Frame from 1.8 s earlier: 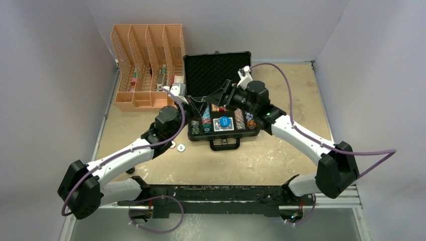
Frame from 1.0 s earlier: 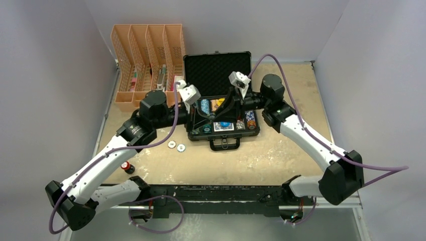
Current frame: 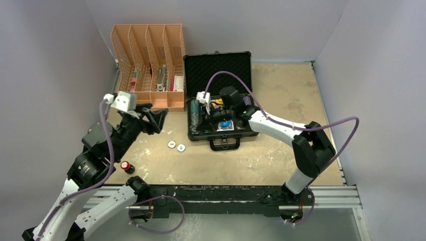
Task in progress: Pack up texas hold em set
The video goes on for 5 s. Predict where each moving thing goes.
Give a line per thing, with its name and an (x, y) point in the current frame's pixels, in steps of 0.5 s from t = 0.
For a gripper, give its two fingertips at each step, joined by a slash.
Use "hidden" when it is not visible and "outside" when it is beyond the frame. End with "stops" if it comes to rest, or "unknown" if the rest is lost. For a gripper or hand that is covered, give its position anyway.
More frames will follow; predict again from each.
robot's left gripper: (153, 103)/(168, 108) (147, 104)/(162, 105) (148, 104)/(163, 105) (147, 104)/(163, 104) (149, 105)/(164, 103) (162, 133)/(176, 129) (165, 142)/(179, 138) (166, 144)/(178, 141) (167, 144)/(175, 141) (167, 144)/(176, 141) (167, 147)/(176, 144)
robot's right gripper: (196, 127)/(196, 127) (197, 133)/(197, 133) (198, 129)/(198, 129) (197, 130)/(198, 128) (196, 121)/(200, 113) (211, 116)/(217, 113) (214, 118)/(220, 115) stops

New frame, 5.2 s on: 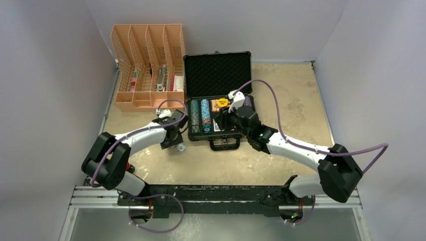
white poker chip: hidden hidden hidden hidden hidden (190, 129) (193, 124) (194, 122) hidden (208, 112) (208, 112)
robot's left gripper: (167, 146)/(176, 143) (167, 144)/(176, 141) (168, 145)/(176, 142) (168, 146)/(175, 143) (172, 143)/(179, 140) (187, 129)/(191, 124) (191, 125)/(194, 119) (192, 125)/(195, 119) (173, 109)/(183, 101) (166, 106)/(179, 102) (166, 106)/(179, 102)
robot's right gripper: (215, 118)/(221, 116) (215, 117)/(221, 115) (215, 117)/(221, 115) (213, 119)/(221, 116) (206, 129)/(215, 125) (194, 136)/(202, 133) (192, 124)/(199, 122) (195, 122)/(195, 122) (208, 109)/(208, 109) (208, 115)/(208, 115) (208, 119)/(208, 119)

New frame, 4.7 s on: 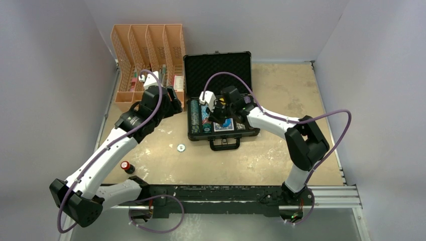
white poker chip: (208, 112) (208, 113) (207, 114) (206, 117) (206, 119) (206, 120) hidden hidden (206, 124) stops
robot's left gripper: (166, 107)/(180, 103) (166, 106)/(180, 102) (165, 107)/(179, 103) (165, 108)/(179, 104) (165, 108)/(179, 104) (165, 107)/(178, 103) (164, 109)/(178, 105) (142, 104)/(156, 98) (123, 99)/(138, 90) (123, 104)/(139, 95) (124, 105)/(140, 97)
robot's right gripper: (209, 119)/(209, 119) (207, 121)/(207, 121) (207, 122)/(207, 122) (207, 118)/(207, 118) (207, 117)/(207, 117) (206, 124)/(207, 122) (205, 121)/(206, 118) (187, 131)/(193, 124) (171, 152)/(179, 143) (172, 152)/(181, 143) (175, 150)/(184, 142)

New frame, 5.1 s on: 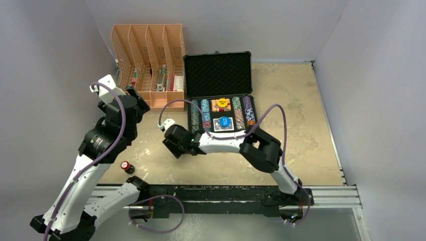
blue and white poker chip: hidden hidden hidden hidden hidden (199, 157) (199, 157) (202, 157) (208, 157) (211, 151) (212, 135)
robot's left gripper: (125, 105)/(140, 97) (125, 106)/(141, 98) (127, 110)/(142, 102) (134, 113)/(149, 106) (135, 113)/(150, 106) (135, 113)/(150, 106) (135, 115)/(150, 107) (134, 114)/(149, 107) (141, 122)/(156, 115) (161, 131)/(174, 125) (184, 130)/(196, 126)
robot's right gripper: (176, 150)/(184, 142) (176, 150)/(184, 142) (183, 151)/(188, 146) (196, 161)/(202, 154) (197, 161)/(202, 154) (194, 158)/(199, 152) (195, 159)/(201, 152) (197, 159)/(201, 153) (199, 157)/(204, 152) (206, 146)/(212, 142) (215, 124)/(221, 123)

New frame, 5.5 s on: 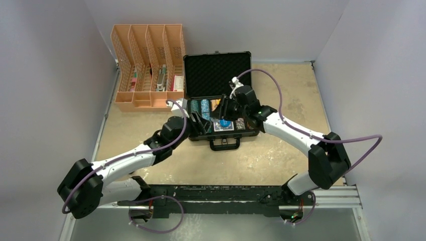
robot's left gripper: (201, 123)/(211, 122) (206, 116)/(210, 116) (206, 117)/(210, 117) (208, 116)/(208, 116) (204, 107)/(205, 108) (208, 107)/(209, 108) (207, 110)/(207, 111) (207, 109)/(208, 109) (207, 103)/(208, 104) (206, 110)/(206, 111) (205, 112)/(206, 114)
robot's right gripper: (211, 115)/(217, 116) (210, 114)/(215, 115) (208, 114)/(213, 115) (209, 113)/(213, 114) (235, 94)/(243, 97) (241, 106)/(249, 110) stops

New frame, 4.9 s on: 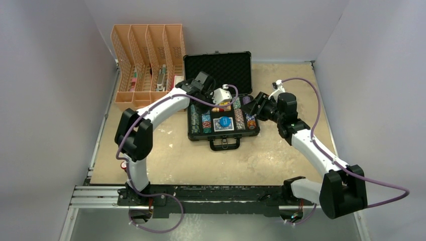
robot's left gripper: (205, 112)/(206, 113) (206, 110)/(208, 112) (208, 112)/(209, 113) (207, 113)/(208, 114) (207, 113)/(207, 114) (206, 109)/(208, 113) (186, 91)/(194, 93) (169, 102)/(185, 103) (172, 101)/(186, 102) (171, 103)/(186, 104) (172, 79)/(187, 77)
robot's right gripper: (241, 107)/(249, 110) (241, 107)/(249, 110) (241, 108)/(249, 111) (241, 108)/(249, 111) (242, 108)/(249, 111) (245, 101)/(254, 104) (251, 74)/(263, 79) (246, 64)/(257, 63) (249, 64)/(253, 64) (251, 64)/(251, 64) (257, 74)/(257, 74)

